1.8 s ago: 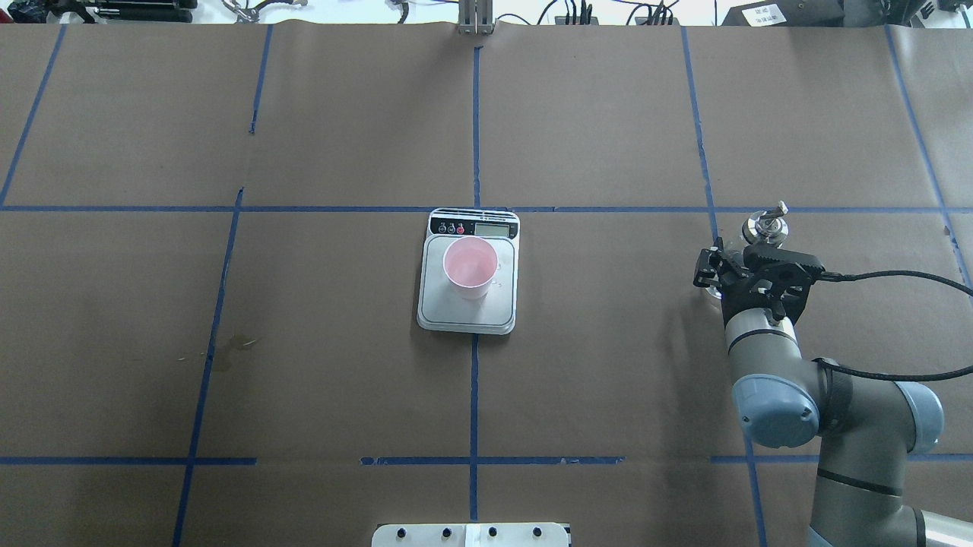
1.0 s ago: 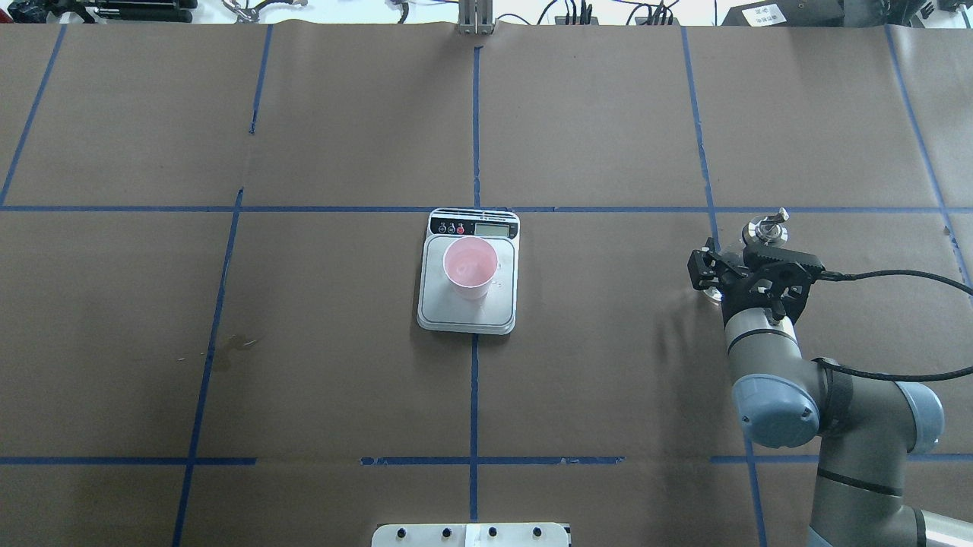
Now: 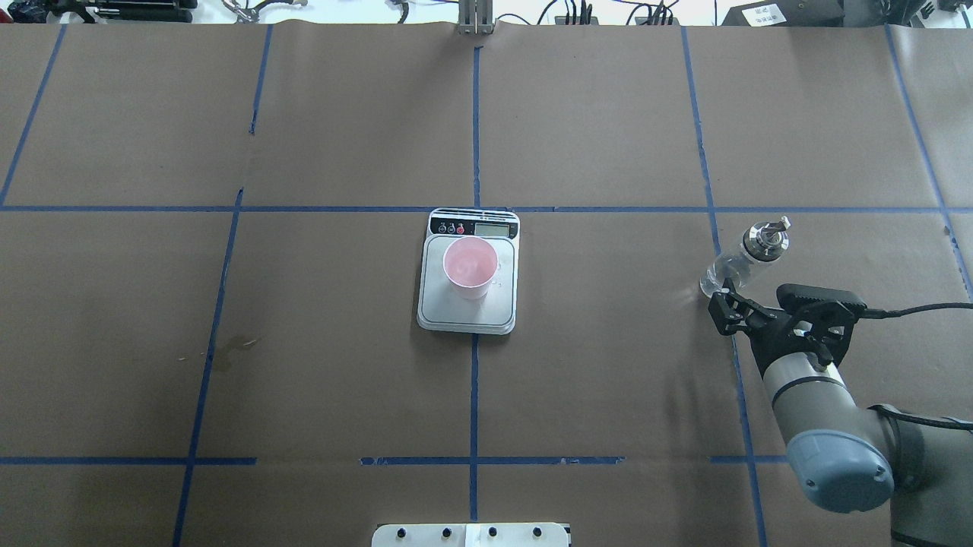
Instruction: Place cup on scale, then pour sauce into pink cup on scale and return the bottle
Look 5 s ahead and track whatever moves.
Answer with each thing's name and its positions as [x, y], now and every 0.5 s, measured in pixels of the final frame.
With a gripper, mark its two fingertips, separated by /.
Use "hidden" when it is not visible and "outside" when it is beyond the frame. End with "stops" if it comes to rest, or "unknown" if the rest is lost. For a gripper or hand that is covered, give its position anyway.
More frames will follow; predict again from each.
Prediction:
robot's right gripper: [728, 280]/[790, 289] [763, 311]/[834, 317] [832, 293]/[928, 296] [851, 257]/[954, 247] [875, 190]/outside [960, 133]/outside outside outside outside outside outside

